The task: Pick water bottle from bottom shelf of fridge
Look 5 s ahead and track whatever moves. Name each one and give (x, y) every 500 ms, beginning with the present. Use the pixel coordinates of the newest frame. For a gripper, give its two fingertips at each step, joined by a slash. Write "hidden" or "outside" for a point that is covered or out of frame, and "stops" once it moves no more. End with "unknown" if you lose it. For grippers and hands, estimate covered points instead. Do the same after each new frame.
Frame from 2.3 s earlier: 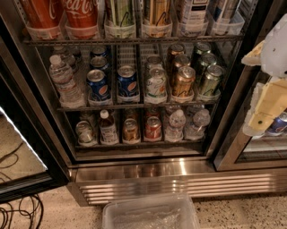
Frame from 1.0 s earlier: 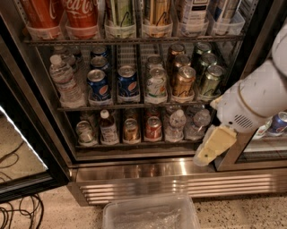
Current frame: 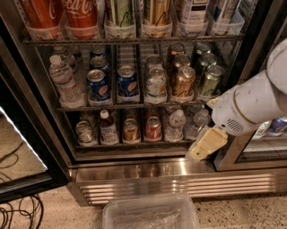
robot gripper: (189, 159)/(207, 103) (176, 171)/(198, 123) (170, 171)/(197, 126) (168, 167)/(197, 123) (168, 164)/(199, 126) (170, 157)/(205, 128) (167, 155)/(204, 129) (163, 154)/(198, 129) (157, 153)/(192, 131) (152, 151)/(188, 131) (148, 150)/(184, 132)

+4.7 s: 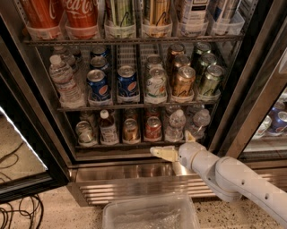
robot gripper: (151, 150)/(186, 131) (149, 149)/(185, 133) (152, 146)/(187, 134) (152, 144)/(189, 132) (153, 142)/(188, 131) (155, 141)/(186, 130) (157, 139)/(186, 130) (158, 138)/(186, 129) (158, 138)/(187, 129) (159, 136)/(186, 128) (160, 133)/(185, 126)

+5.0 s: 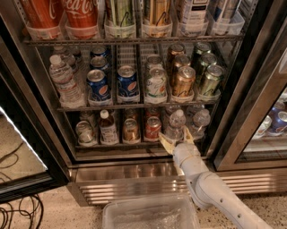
clear water bottle: (175, 125) (175, 125) (175, 125) (175, 125) (174, 125) (174, 125) (175, 125) (180, 126) (185, 125) (190, 125) (192, 123)
robot gripper: (160, 133)/(185, 126) (160, 130)/(185, 124) (161, 127)/(185, 123) (161, 125)/(186, 121) (163, 125)/(184, 121) (165, 125)/(184, 121) (166, 125)/(185, 121) (171, 124)/(191, 122) (177, 123)/(197, 122) (182, 122)/(203, 122) (184, 122)/(206, 121)

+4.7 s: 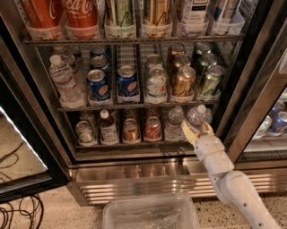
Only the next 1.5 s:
clear water bottle: (191, 124) (193, 123) (191, 125) (187, 129)
robot gripper: (183, 122)/(205, 122) (185, 122)/(207, 121) (183, 124)/(204, 122) (178, 128)/(200, 126)

